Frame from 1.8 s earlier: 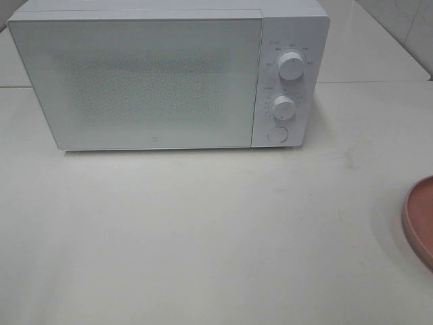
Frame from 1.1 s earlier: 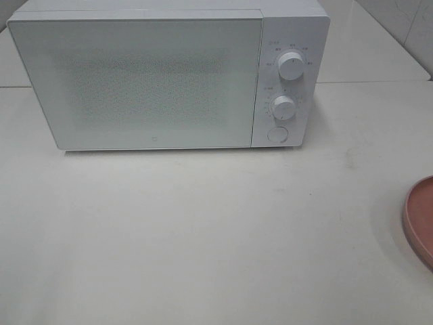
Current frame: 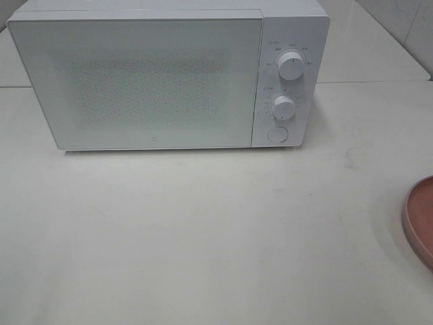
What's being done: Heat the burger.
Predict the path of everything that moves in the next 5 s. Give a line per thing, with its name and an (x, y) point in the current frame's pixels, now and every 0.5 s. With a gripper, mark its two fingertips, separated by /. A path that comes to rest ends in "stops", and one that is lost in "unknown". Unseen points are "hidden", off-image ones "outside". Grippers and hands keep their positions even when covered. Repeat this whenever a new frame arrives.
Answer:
black robot gripper: outside outside outside (416, 71)/(430, 68) (367, 105)/(423, 108) (317, 138)/(417, 149) (303, 150)/(393, 163) (312, 148)/(359, 159) (321, 146)/(325, 156) (311, 146)/(315, 154) (302, 146)/(304, 153)

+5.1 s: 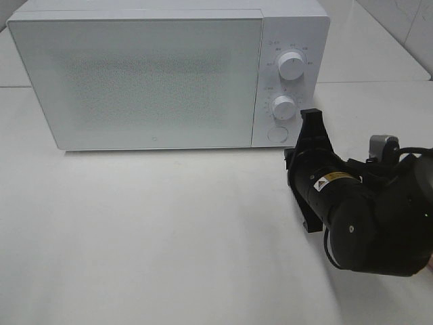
white microwave door: (140, 83) (140, 83) (140, 83) (140, 83) (140, 83) (132, 106) (109, 134) (95, 146) stops
black robot gripper: (300, 146)/(302, 153) (292, 141)/(294, 146) (285, 136)/(286, 141) (279, 133)/(281, 138) (278, 132)/(279, 137) (276, 132)/(278, 137) (277, 132)/(278, 137) (280, 132)/(282, 137) (287, 136)/(289, 141) (295, 145)/(298, 149) (319, 183)/(336, 181)

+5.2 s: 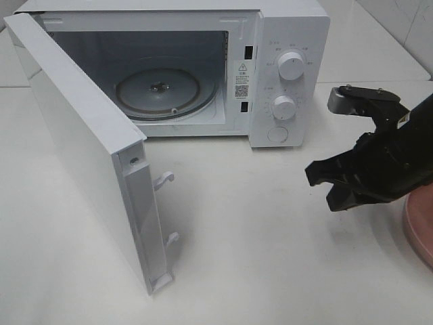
black robot gripper: (333, 206)/(359, 200) (375, 225)/(415, 214) (391, 230)/(432, 217) (388, 240)/(431, 225) (387, 248)/(429, 231) (388, 251)/(426, 233) (396, 251)/(424, 236) (404, 250)/(422, 238) (412, 251)/(421, 243) (419, 261)/(427, 252) (423, 261)/(429, 252)

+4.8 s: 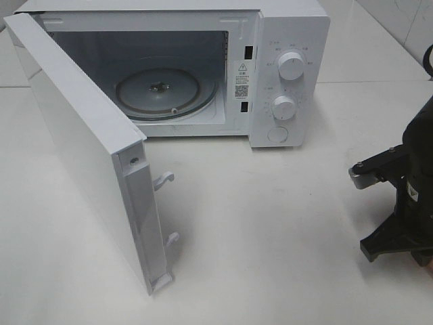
pink plate: (424, 221) hidden (414, 183) (396, 183) (367, 183) (339, 182) (316, 176) (295, 167) (283, 159) (269, 157) (260, 146)
burger with lettuce: hidden hidden (424, 154) (401, 155) (364, 155) (329, 154) (300, 148) (270, 143) (255, 135) (244, 136) (236, 125)
black robot gripper: (421, 265)/(429, 255) (424, 256)/(430, 247) (418, 236)/(423, 226) (406, 226)/(410, 216) (389, 225)/(392, 214) (373, 221)/(375, 210) (356, 211)/(358, 200) (337, 201)/(339, 190) (325, 189)/(328, 178) (320, 181)/(322, 170) (317, 169)/(319, 158)

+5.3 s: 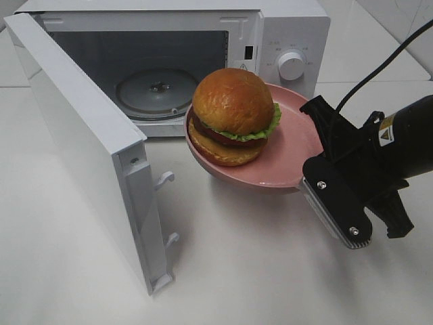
pink plate: (256, 137) (254, 136) (225, 132) (198, 119) (182, 115) (169, 108) (161, 97) (161, 86) (162, 84) (164, 86) (166, 87)
burger with lettuce: (232, 117) (229, 117) (203, 115) (178, 101) (163, 97) (149, 88) (141, 77) (142, 66) (143, 63) (144, 67) (146, 69)
black robot gripper: (315, 160)/(318, 150) (312, 159)/(315, 148) (281, 152)/(284, 141) (249, 133)/(252, 122) (228, 123)/(231, 114) (210, 113)/(212, 104) (195, 103)/(197, 94) (188, 95)/(190, 87) (182, 97)/(184, 89) (179, 103)/(181, 95) (182, 109)/(182, 94)

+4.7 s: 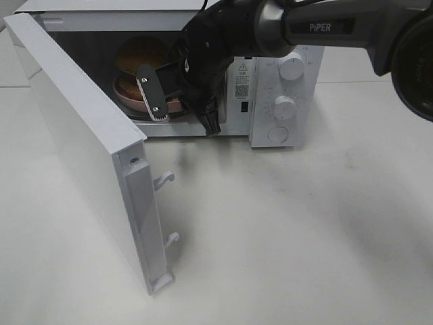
black robot gripper: (178, 105)/(180, 97) (185, 112)/(183, 91) (194, 129)/(191, 82) (214, 140)/(211, 78) (235, 149)/(234, 76) (252, 156)/(260, 77) (281, 177)/(315, 104) (336, 207)/(378, 128) outside outside outside

